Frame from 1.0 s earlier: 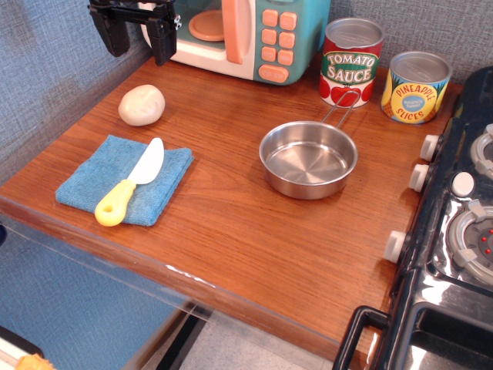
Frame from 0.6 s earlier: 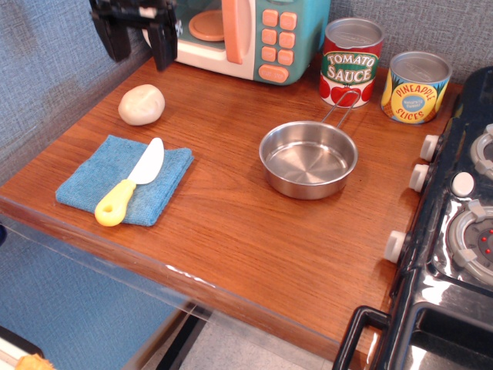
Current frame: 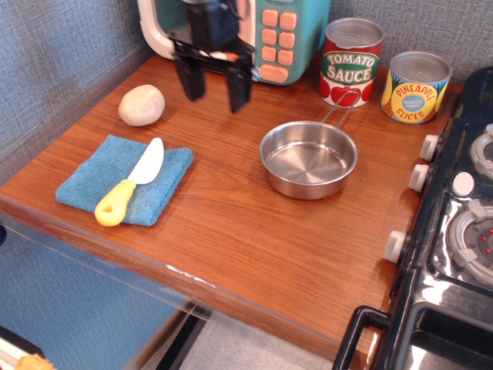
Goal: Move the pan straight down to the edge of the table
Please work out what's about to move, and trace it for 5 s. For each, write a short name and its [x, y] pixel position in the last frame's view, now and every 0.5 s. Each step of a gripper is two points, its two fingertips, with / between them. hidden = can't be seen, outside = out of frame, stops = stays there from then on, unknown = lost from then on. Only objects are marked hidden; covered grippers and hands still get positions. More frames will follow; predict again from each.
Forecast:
small steel pan with wire handle: [309, 157] [309, 157] [309, 157] [309, 160] [310, 165] [291, 176] [272, 186] [263, 207] [260, 234] [260, 240] [263, 240]
black robot gripper: [195, 99]/[238, 110] [236, 126]/[277, 142] [246, 141]/[286, 160] [257, 157]/[272, 165] [260, 159]/[271, 166] [240, 169]/[250, 177] [219, 179]/[229, 187] [209, 198]/[220, 206] [206, 222]/[220, 230] [199, 214]/[229, 227] [192, 183]/[237, 203]

